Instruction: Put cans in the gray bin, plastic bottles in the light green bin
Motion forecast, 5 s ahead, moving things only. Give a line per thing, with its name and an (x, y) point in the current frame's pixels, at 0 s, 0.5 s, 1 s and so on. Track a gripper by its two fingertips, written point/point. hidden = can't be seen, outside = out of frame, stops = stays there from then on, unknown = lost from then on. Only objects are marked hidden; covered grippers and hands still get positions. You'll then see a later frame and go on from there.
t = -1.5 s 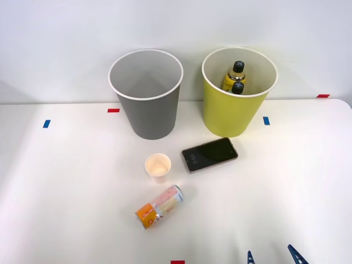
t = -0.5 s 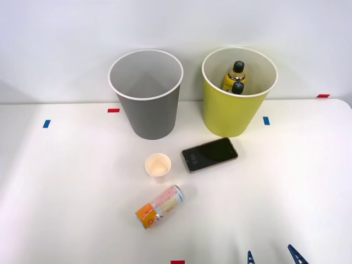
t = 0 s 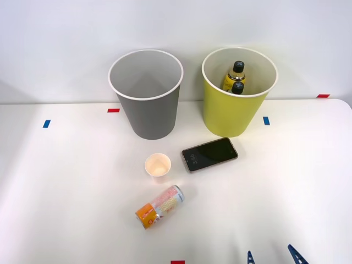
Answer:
blue-fingered gripper: (249, 251)/(289, 245) (249, 251)/(289, 245) (249, 251)/(289, 245) (248, 252)/(288, 246) (247, 253)/(285, 246) (246, 241)/(283, 228) (247, 228)/(277, 207) (245, 224)/(256, 198) (243, 220)/(236, 189) (239, 218)/(217, 183) (228, 224)/(205, 189)

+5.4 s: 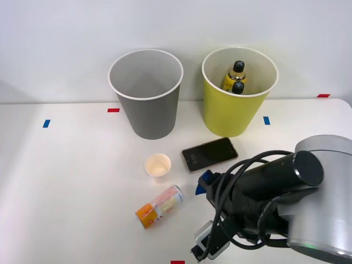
blue-fingered gripper: (219, 228)/(196, 195) (212, 227)/(190, 194) (206, 226)/(183, 194) (205, 223)/(182, 192) (194, 231)/(172, 200) (183, 233)/(162, 202) (177, 227)/(156, 197) (173, 225)/(152, 196) (170, 224)/(150, 196) (167, 224)/(148, 196) (166, 221)/(149, 197)

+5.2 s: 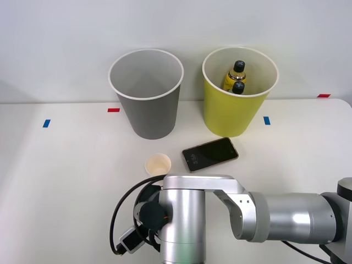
orange and white drink can: hidden hidden (156, 204) (150, 185) (141, 170) (135, 137) (152, 78) (155, 44) (150, 37) (141, 52) hidden
blue-fingered gripper: (166, 220)/(150, 197) (164, 217)/(152, 200) (156, 213)/(148, 195) (139, 197)/(140, 176) (132, 184)/(141, 164) (119, 137)/(142, 120) (135, 73)/(164, 64) (140, 37)/(166, 31) (134, 26)/(157, 20) (123, 32)/(145, 23) (143, 53)/(172, 36)

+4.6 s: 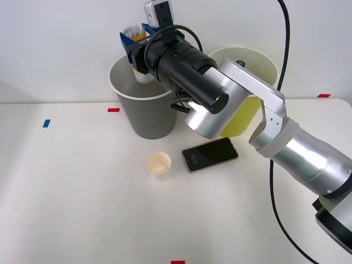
blue-fingered gripper: (120, 33)/(142, 24) (149, 58)/(180, 39) (177, 84)/(217, 54) (229, 122)/(269, 107) (255, 140)/(288, 133) (262, 160)/(295, 162) (257, 166)/(295, 168) (252, 186)/(295, 183) (249, 219)/(293, 212) (245, 238)/(290, 230) (244, 238)/(289, 230)

